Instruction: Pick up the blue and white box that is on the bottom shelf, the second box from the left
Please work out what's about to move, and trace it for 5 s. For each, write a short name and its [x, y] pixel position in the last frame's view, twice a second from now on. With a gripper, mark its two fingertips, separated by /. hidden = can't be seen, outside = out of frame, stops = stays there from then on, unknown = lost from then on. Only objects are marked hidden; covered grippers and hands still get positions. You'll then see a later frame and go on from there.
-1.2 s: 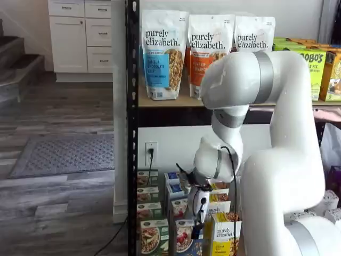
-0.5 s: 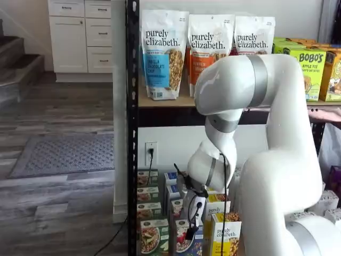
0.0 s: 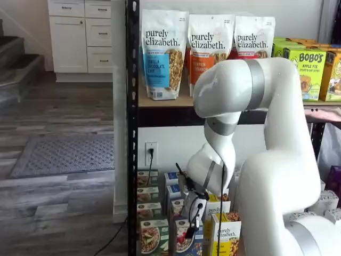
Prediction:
blue and white cereal box: [189, 242] [189, 242] [189, 242] [189, 242] [189, 242] [189, 243] [190, 244] [190, 245] [191, 246] [192, 247] [193, 249]
robot gripper: [189, 238]/[189, 229] [190, 236]/[189, 227] [190, 235]/[190, 227] [191, 238]/[190, 229] [192, 241]/[191, 233] [191, 241]/[190, 235] [190, 242]/[189, 237] [190, 242]/[190, 238] [191, 243]/[190, 238] [191, 244]/[191, 239] [192, 247]/[192, 242]

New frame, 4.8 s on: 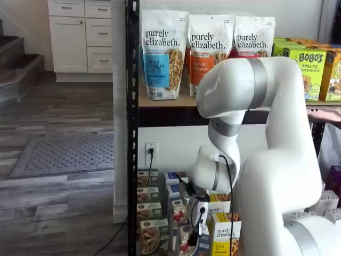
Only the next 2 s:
blue and white cereal box: [193, 248] [194, 250] [196, 250] [198, 240] [200, 231]
robot gripper: [192, 246]/[191, 241] [193, 249]/[192, 243] [195, 246]/[194, 241] [198, 231]/[197, 226] [200, 217]/[199, 212]

